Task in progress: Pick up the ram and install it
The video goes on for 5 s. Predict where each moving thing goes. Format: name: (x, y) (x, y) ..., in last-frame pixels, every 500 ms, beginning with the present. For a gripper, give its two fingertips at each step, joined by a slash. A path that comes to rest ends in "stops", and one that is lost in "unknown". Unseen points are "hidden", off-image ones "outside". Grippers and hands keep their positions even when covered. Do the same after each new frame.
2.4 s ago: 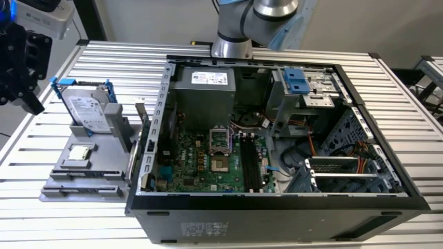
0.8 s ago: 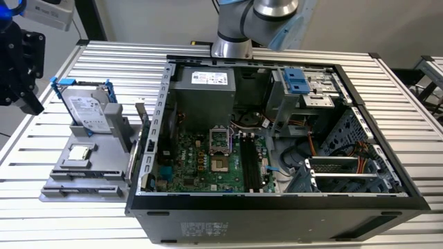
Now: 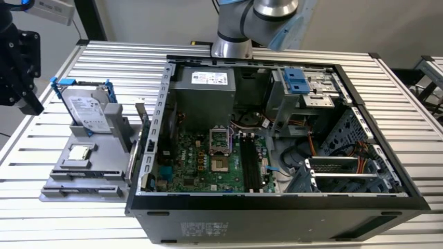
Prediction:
gripper: (35, 111)/(35, 111) (35, 111)/(35, 111) (38, 111)/(38, 111) (39, 111)/(39, 111) (39, 111)/(39, 111) (39, 111)/(39, 111) (41, 85)/(26, 129) (41, 85)/(26, 129) (45, 86)/(25, 131) stops

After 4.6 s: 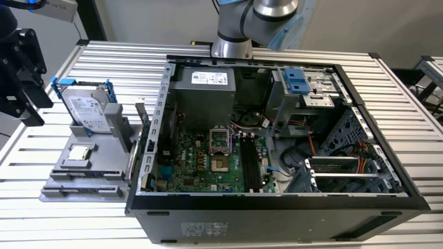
gripper: (47, 88)/(24, 132) (48, 88)/(25, 133) (50, 91)/(26, 135) (50, 91)/(26, 135) (50, 91)/(27, 136) (52, 94)/(29, 138) (56, 101)/(35, 145) (58, 104)/(38, 148) (61, 108)/(41, 151) (63, 112)/(44, 155) (66, 115)/(46, 158)

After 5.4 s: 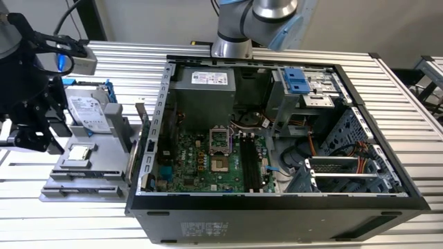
gripper: (68, 119)/(47, 162) (68, 125)/(49, 168) (68, 132)/(49, 176) (69, 136)/(49, 180) (70, 139)/(51, 183) (70, 144)/(52, 189) (71, 151)/(52, 196) (72, 155)/(54, 200) (74, 158)/(56, 203) (76, 158)/(59, 202) (78, 159)/(62, 203)

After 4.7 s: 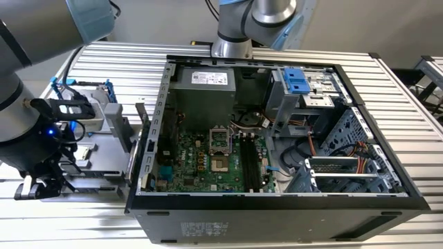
gripper: (77, 158)/(61, 202) (79, 160)/(63, 204) (80, 163)/(65, 206) (82, 165)/(67, 208) (84, 166)/(70, 209) (85, 167)/(72, 209) (85, 167)/(72, 209) (84, 175)/(75, 202) (81, 190)/(81, 190) stops

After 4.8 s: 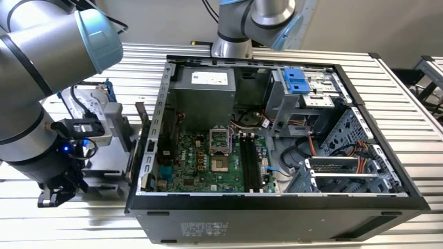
RAM stick: (81, 191) (79, 187) (76, 183) (74, 179) (71, 173) (66, 167) (62, 160) (58, 153) (52, 145) (46, 135) (39, 126)
gripper: (81, 190)/(81, 190) (81, 190)/(81, 190) (78, 185)/(78, 185) (73, 180)/(73, 180) (68, 174)/(68, 174) (62, 168)/(62, 168) (56, 161)/(56, 161) (50, 153)/(50, 153) (42, 145)/(42, 145) (34, 135)/(34, 135) (25, 125)/(25, 125)

